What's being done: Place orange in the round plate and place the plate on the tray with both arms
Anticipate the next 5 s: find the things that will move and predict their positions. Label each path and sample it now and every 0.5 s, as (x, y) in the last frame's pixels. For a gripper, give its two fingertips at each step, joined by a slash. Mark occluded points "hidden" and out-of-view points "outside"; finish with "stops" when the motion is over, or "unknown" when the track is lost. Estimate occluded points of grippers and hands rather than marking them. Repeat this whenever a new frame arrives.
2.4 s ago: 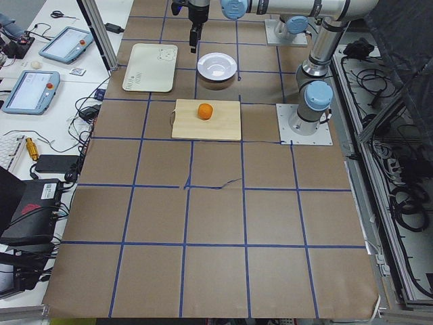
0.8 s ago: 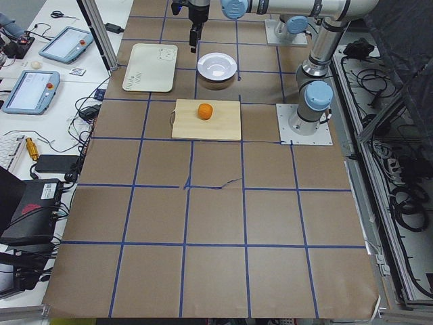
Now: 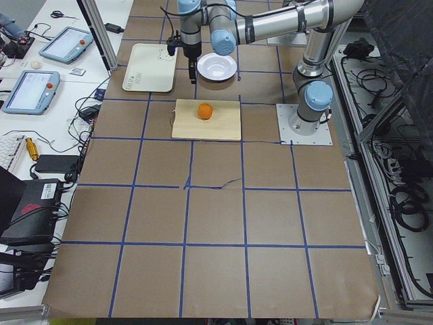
orange: (205, 111) (205, 111) (206, 110) (206, 103) (210, 74) (218, 63) stops
robot's left gripper: (195, 84)/(195, 71) (202, 110)/(202, 96) (205, 116)/(206, 104) (205, 110)/(206, 100) (210, 79)/(207, 69) (223, 66)/(219, 56) (221, 70)/(218, 61) (218, 65)/(214, 53) (212, 46)/(209, 33) (209, 32)/(206, 19) (204, 41)/(205, 28)
robot's right gripper: outside outside outside outside outside outside outside outside outside (201, 16)/(203, 11) (199, 41)/(201, 38)

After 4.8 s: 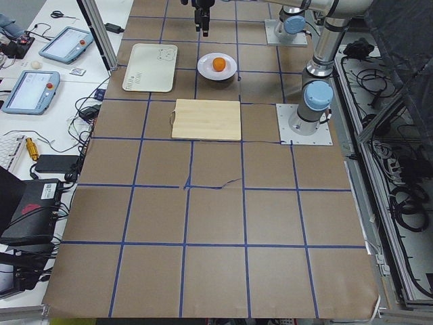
orange: (219, 64) (219, 64) (219, 64) (218, 65) (217, 66) (207, 62) (195, 57) (183, 49) (172, 50) (161, 57) (161, 60)
white round plate: (217, 66) (217, 66) (217, 66) (216, 67) (215, 67) (206, 61) (195, 54) (179, 47) (167, 49) (156, 57) (156, 60)
robot's left gripper: (206, 37)/(206, 24) (201, 47)/(202, 33) (202, 49)/(202, 35) stops
robot's right gripper: (200, 32)/(202, 29) (200, 52)/(202, 50) (205, 60)/(206, 58) (209, 63)/(209, 61) (209, 64)/(210, 63) (206, 62)/(207, 62) (193, 51)/(193, 51) (177, 40)/(177, 40) (161, 45)/(161, 45) (157, 53)/(157, 53) (157, 56)/(158, 56)

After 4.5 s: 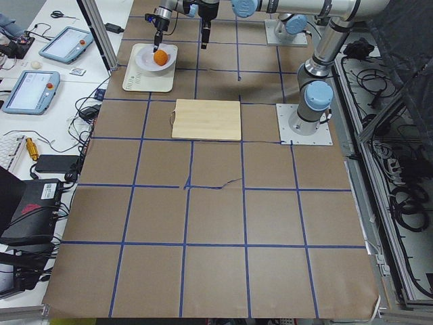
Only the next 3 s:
robot's right gripper: (157, 54)/(157, 54) (157, 56)/(158, 56) (156, 54)/(157, 54) (153, 43)/(156, 42) (163, 26)/(168, 22) (188, 3)/outside outside

